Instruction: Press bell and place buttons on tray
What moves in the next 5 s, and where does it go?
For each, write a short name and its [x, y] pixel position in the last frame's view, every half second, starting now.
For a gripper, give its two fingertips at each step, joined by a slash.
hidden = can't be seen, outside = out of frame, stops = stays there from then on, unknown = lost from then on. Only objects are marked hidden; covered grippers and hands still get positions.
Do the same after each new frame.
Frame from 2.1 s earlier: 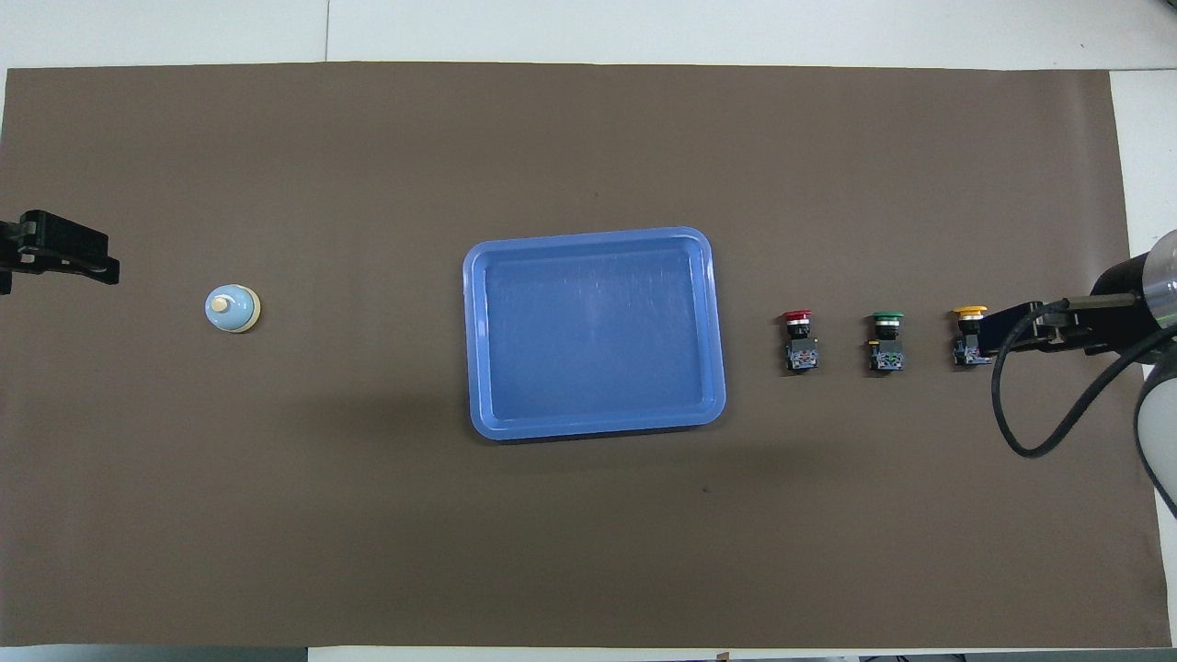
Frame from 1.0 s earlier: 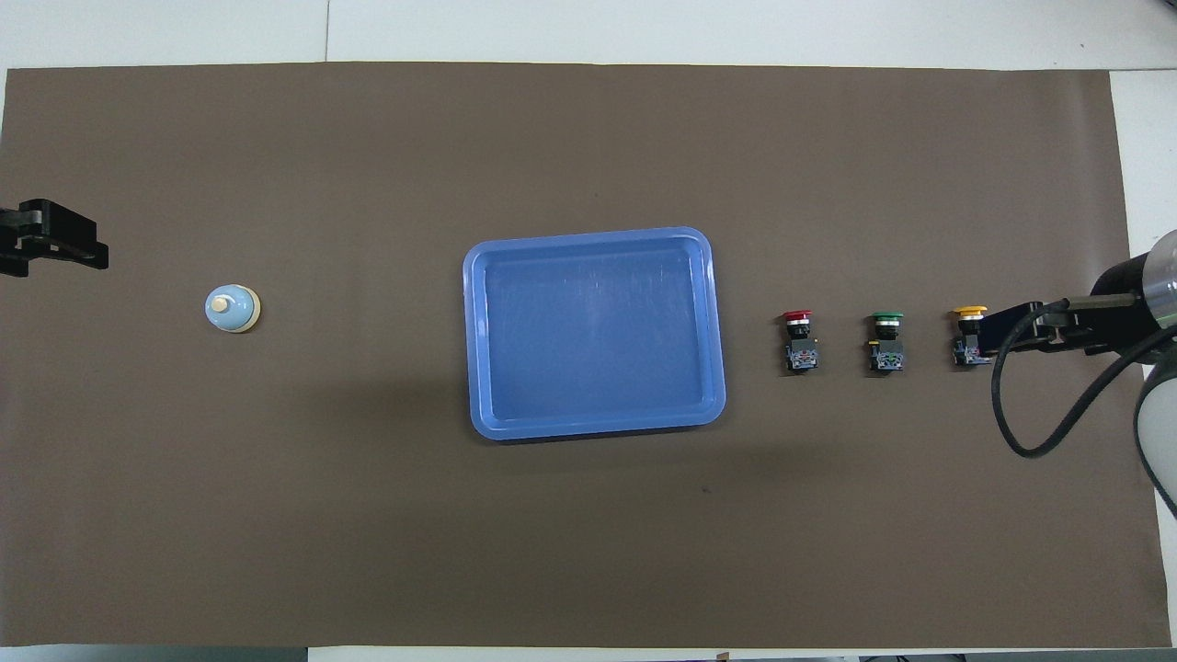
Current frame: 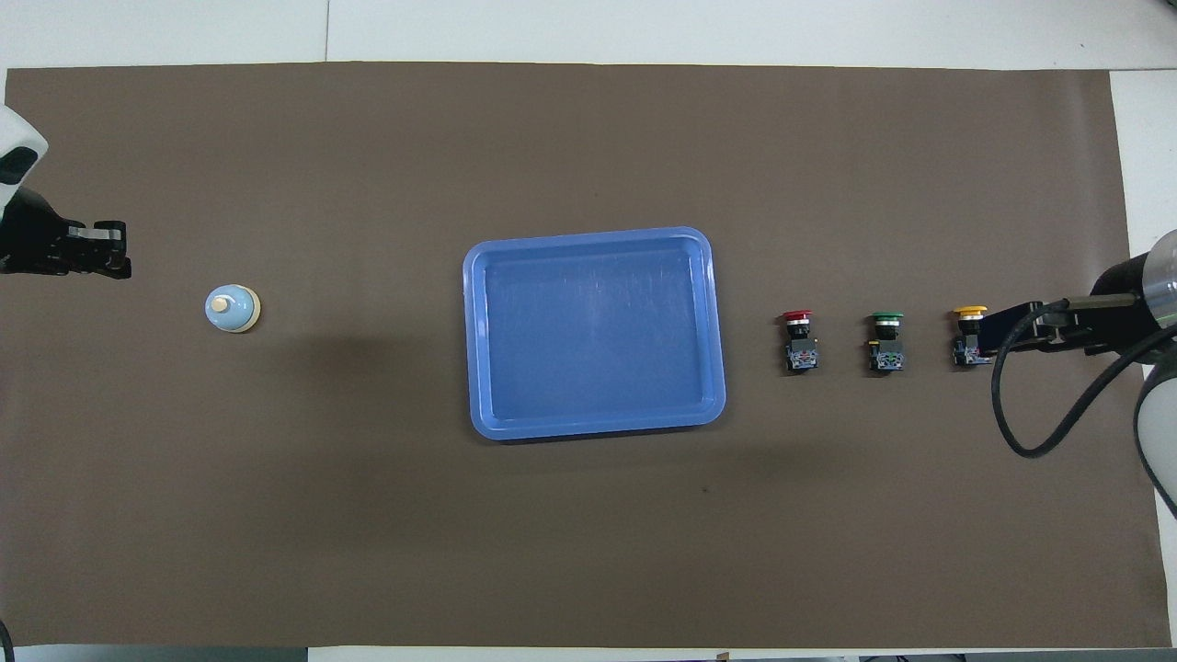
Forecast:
robot's left gripper: [101, 263]/[100, 263] [158, 284]/[158, 284] [191, 293]/[190, 293] [194, 299]/[193, 299] [157, 282]/[109, 289] [139, 297]/[48, 308] [117, 304]/[20, 316] [108, 308]/[11, 321] [110, 319]/[10, 331] stops
robot's right gripper: [1087, 341]/[988, 344] [1087, 341]/[988, 344] [1087, 341]/[988, 344] [1087, 341]/[988, 344] [1104, 342]/[1005, 343] [1113, 316]/[1024, 315] [1039, 314]/[968, 312] [1022, 334]/[955, 334] [1025, 346]/[959, 349] [1011, 347]/[949, 349] [986, 344]/[958, 346]

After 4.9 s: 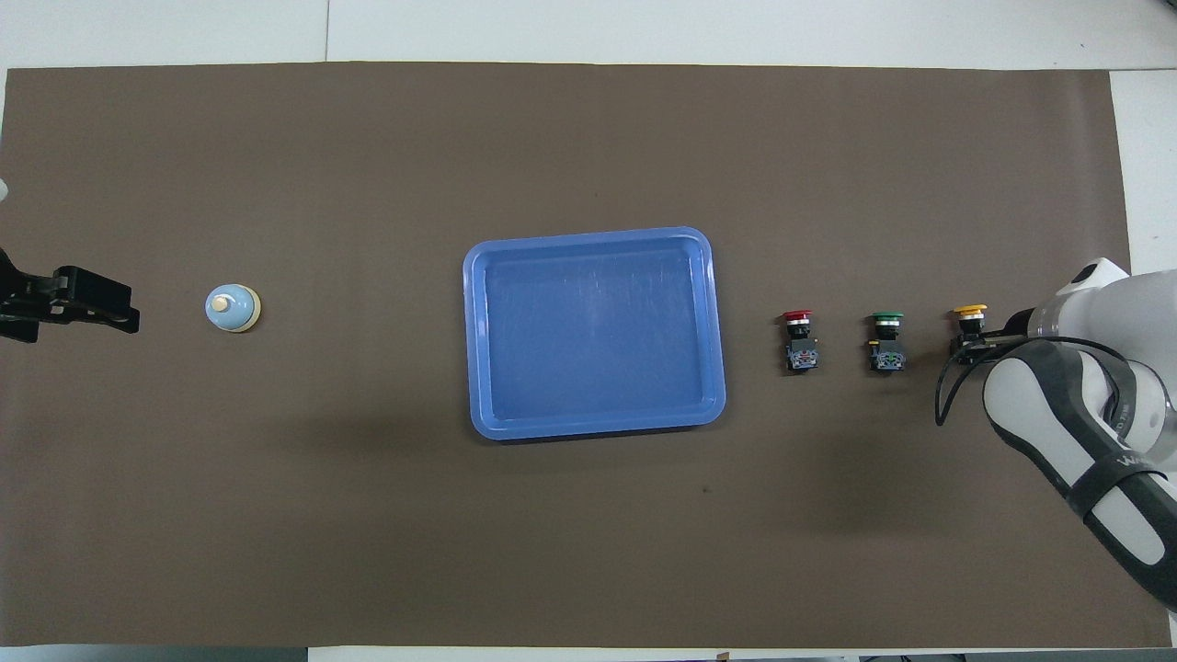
yellow push button: [971, 335] [945, 277] [812, 293] [723, 326] hidden hidden [675, 346] stops
robot's right gripper: [986, 347]/[957, 348] [987, 292]/[957, 296] [817, 306]/[787, 310] [737, 345]/[707, 347] [698, 354]/[670, 353] [689, 360]/[660, 359] [725, 348]/[660, 346] [891, 292]/[821, 287] [907, 331]/[841, 325] [914, 349]/[850, 343] [921, 362]/[862, 358]

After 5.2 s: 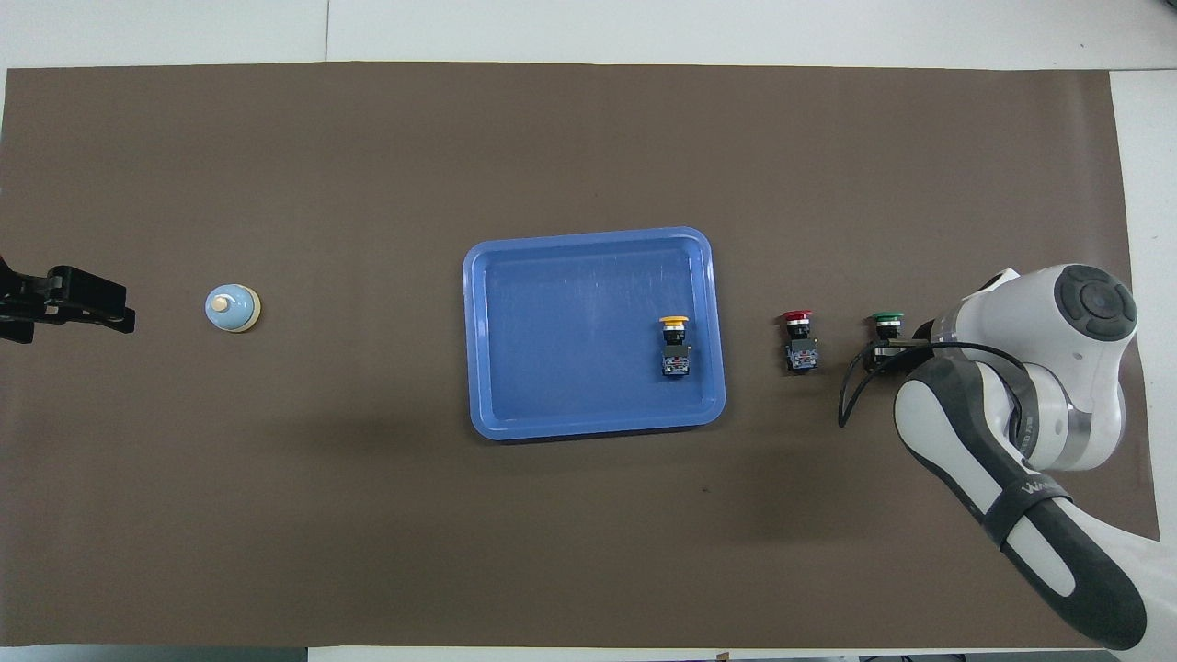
green push button: [886, 342] [865, 311] [737, 307] [627, 326] hidden [616, 342] stops
red push button: [800, 342] [800, 342] [800, 342] [800, 342] [800, 342] [800, 342] hidden [800, 342] [800, 342] [800, 342] [742, 331]
robot's right gripper: [909, 365]/[872, 363] [906, 334]/[877, 333] [729, 326]/[699, 328] [633, 358]/[604, 359] [636, 363]/[603, 363] [666, 354]/[599, 351] [810, 303]/[740, 298] [834, 331]/[767, 325] [834, 352]/[770, 345] [818, 354]/[778, 349] [807, 338]/[779, 337]

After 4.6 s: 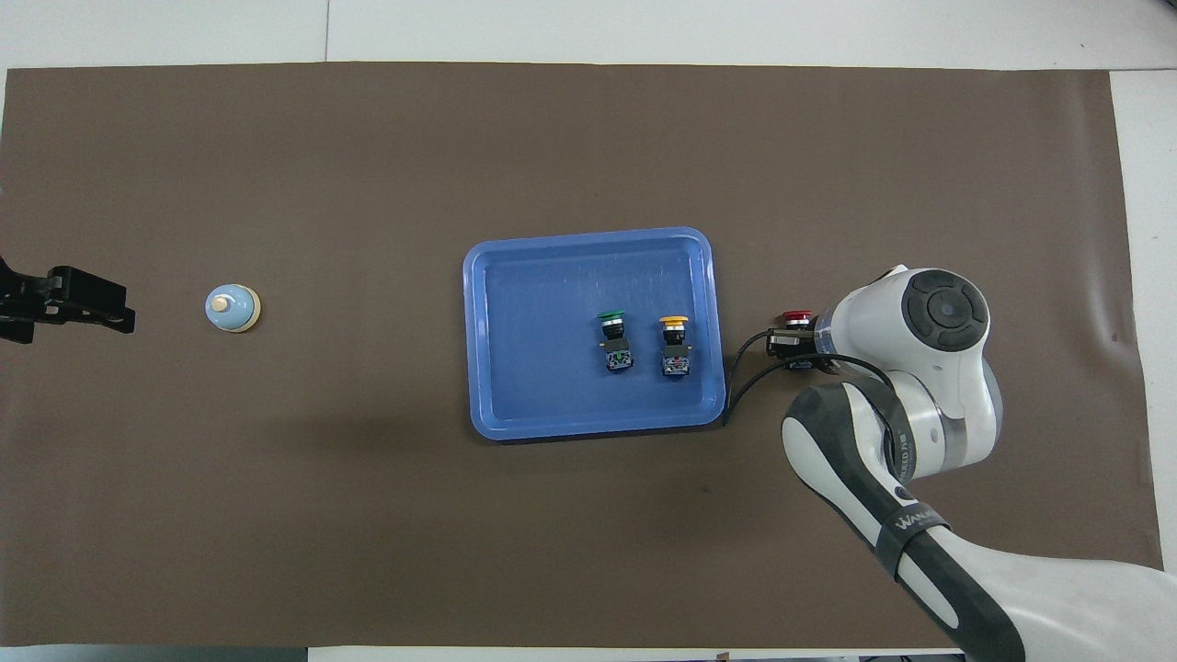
red push button: [800, 342] [733, 329] [675, 318] hidden hidden hidden [559, 362] stops
robot's right gripper: [814, 352]/[781, 349] [803, 332]/[774, 331] [668, 337]/[637, 339] [583, 355]/[554, 358] [583, 356]/[555, 359] [584, 363]/[556, 364] [589, 368]/[531, 372] [699, 318]/[620, 316] [889, 291]/[799, 300] [1033, 292]/[940, 306] [1076, 294]/[982, 301]

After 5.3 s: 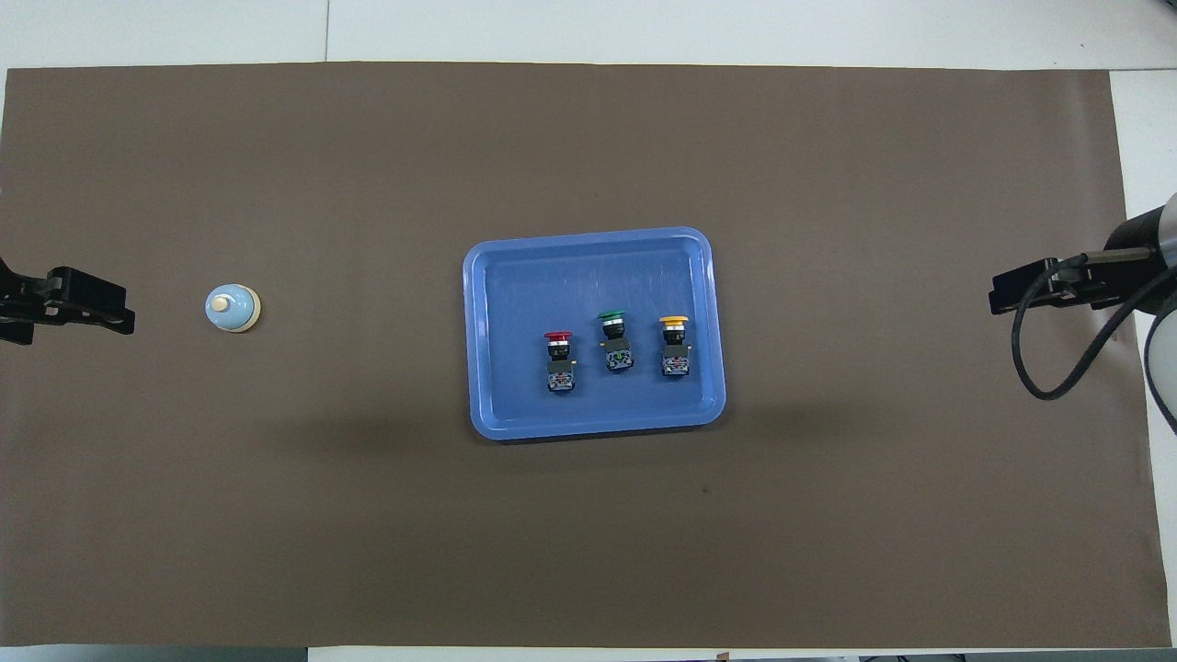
robot's left gripper: [106, 320]/[5, 332] [86, 321]/[39, 328] [92, 308]/[92, 308] [150, 287]/[149, 288] [178, 296]/[177, 296] [198, 299]/[197, 299] [193, 291]/[192, 291] [163, 271]/[102, 281] [122, 287]/[28, 302] [135, 306]/[40, 318] [127, 304]/[29, 317]

